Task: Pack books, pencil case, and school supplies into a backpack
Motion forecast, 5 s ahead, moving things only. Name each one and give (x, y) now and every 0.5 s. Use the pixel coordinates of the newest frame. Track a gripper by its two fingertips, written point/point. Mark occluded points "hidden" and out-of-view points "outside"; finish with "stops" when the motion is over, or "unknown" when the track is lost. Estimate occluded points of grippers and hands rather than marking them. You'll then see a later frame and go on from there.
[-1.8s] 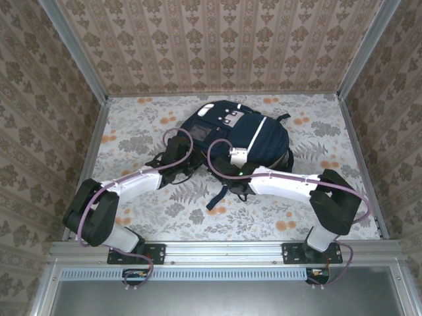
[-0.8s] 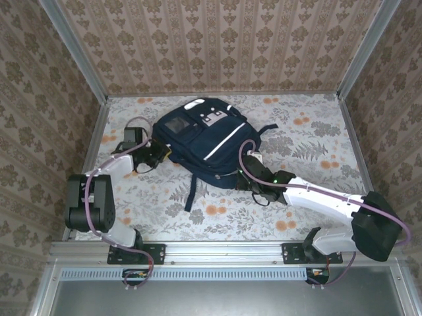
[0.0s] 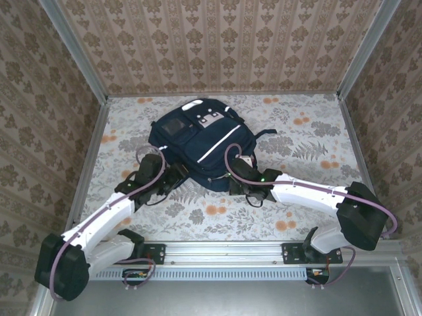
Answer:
navy backpack with white stripe: (204, 143) (204, 143) (203, 142) (201, 143) (199, 144) (199, 145) (199, 146) (202, 148) (208, 151) stops
left gripper: (183, 166)/(187, 172) (193, 162)/(196, 166) (194, 168)/(196, 171) (193, 170)/(196, 174) (192, 172)/(196, 176) (192, 173)/(195, 177) (192, 174)/(195, 178) (193, 176)/(195, 180) (194, 178)/(197, 181) stops
right gripper: (229, 179)/(229, 175) (223, 180)/(224, 175) (220, 171)/(222, 163) (222, 168)/(225, 162) (225, 167)/(228, 163) (229, 171)/(231, 166) (232, 174)/(235, 170) (238, 178)/(240, 173) (241, 183)/(244, 178) (224, 192)/(226, 188) (210, 200)/(210, 196)

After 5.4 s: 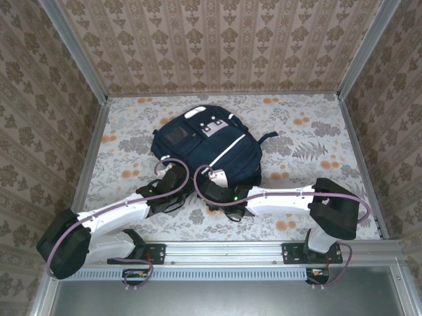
navy backpack with white stripe: (209, 149) (208, 149) (205, 152) (202, 155) stops
left gripper: (194, 180)/(196, 183) (193, 178)/(195, 182) (185, 179)/(188, 183) (177, 180)/(181, 184) (188, 187)/(191, 194) (207, 190)/(209, 197) (225, 192)/(226, 198) (224, 193)/(225, 197) (219, 193)/(220, 196) (214, 194)/(215, 197) (205, 195)/(205, 198)
right gripper: (204, 200)/(204, 196) (198, 200)/(198, 196) (207, 199)/(207, 195) (216, 199)/(216, 193) (214, 196)/(215, 189) (221, 195)/(222, 188) (229, 195)/(230, 188) (228, 195)/(229, 188) (222, 194)/(223, 188) (220, 191)/(221, 186) (217, 187)/(218, 181)

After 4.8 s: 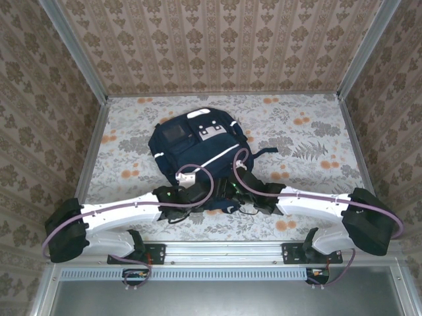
left gripper: (210, 195)/(211, 198) (196, 194)/(196, 197) (187, 186)/(188, 189) (197, 194)/(197, 199) (197, 189)/(199, 196) (198, 184)/(201, 193) (193, 183)/(197, 189) stops
right gripper: (218, 188)/(219, 182) (215, 185)/(217, 179) (222, 181)/(224, 176) (227, 182)/(229, 176) (230, 188)/(231, 182) (233, 195)/(234, 188) (220, 207)/(221, 199) (211, 209)/(212, 202) (207, 210)/(208, 204) (206, 210)/(207, 205) (207, 205)/(209, 201)

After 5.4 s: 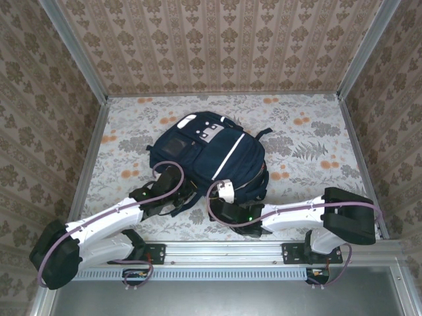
navy backpack with white stripe: (208, 158) (205, 158) (193, 157) (186, 157) (185, 157) (185, 157) (184, 156) (184, 157) (183, 157) (181, 160) (181, 161)
left gripper: (193, 182)/(196, 186) (185, 180)/(188, 184) (167, 173)/(169, 176) (169, 176)/(172, 181) (192, 186)/(196, 193) (199, 182)/(203, 189) (192, 186)/(194, 191) (186, 188)/(189, 192) (184, 189)/(187, 193) (173, 192)/(177, 196) (173, 194)/(176, 198)
right gripper: (208, 202)/(210, 198) (213, 207)/(214, 203) (221, 203)/(223, 199) (220, 200)/(222, 196) (228, 201)/(228, 196) (236, 204)/(233, 196) (227, 203)/(225, 196) (218, 200)/(216, 193) (215, 198)/(213, 192) (225, 194)/(223, 188) (214, 203)/(211, 197)

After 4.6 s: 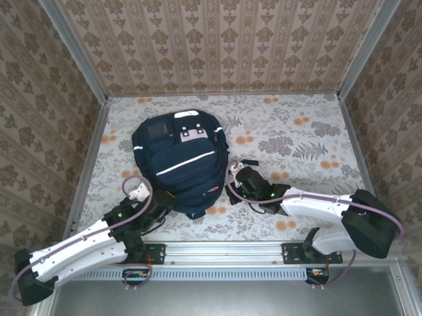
left gripper: (171, 193)/(174, 197) (173, 194)/(177, 198) (173, 194)/(176, 197) (163, 194)/(166, 198) (153, 195)/(156, 199) (159, 194)/(163, 198) (191, 183)/(195, 190) (177, 186)/(181, 192) (161, 188)/(165, 192) (156, 184)/(160, 189) (183, 181)/(187, 189)
right gripper: (228, 193)/(226, 187) (210, 206)/(208, 199) (203, 204)/(202, 199) (213, 199)/(211, 194) (222, 194)/(221, 188) (222, 193)/(220, 187) (215, 199)/(213, 194) (219, 192)/(217, 187) (221, 186)/(219, 182) (215, 189)/(213, 184) (214, 192)/(212, 187)

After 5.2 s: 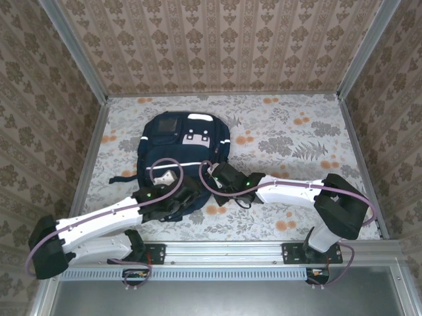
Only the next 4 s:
navy backpack with white stripe: (181, 162) (179, 161) (174, 163) (176, 161) (181, 155) stops
left gripper: (196, 179)/(200, 188) (192, 184)/(195, 189) (170, 191)/(173, 195) (184, 186)/(188, 190) (215, 155)/(220, 163) (150, 144)/(162, 150) (116, 151)/(140, 150) (114, 152)/(146, 148) (119, 151)/(150, 149)
right gripper: (214, 192)/(212, 188) (213, 193)/(211, 188) (214, 180)/(212, 175) (226, 163)/(224, 158) (244, 159)/(243, 146) (268, 158)/(299, 154) (280, 157)/(316, 157) (282, 148)/(315, 148) (284, 146)/(318, 149)

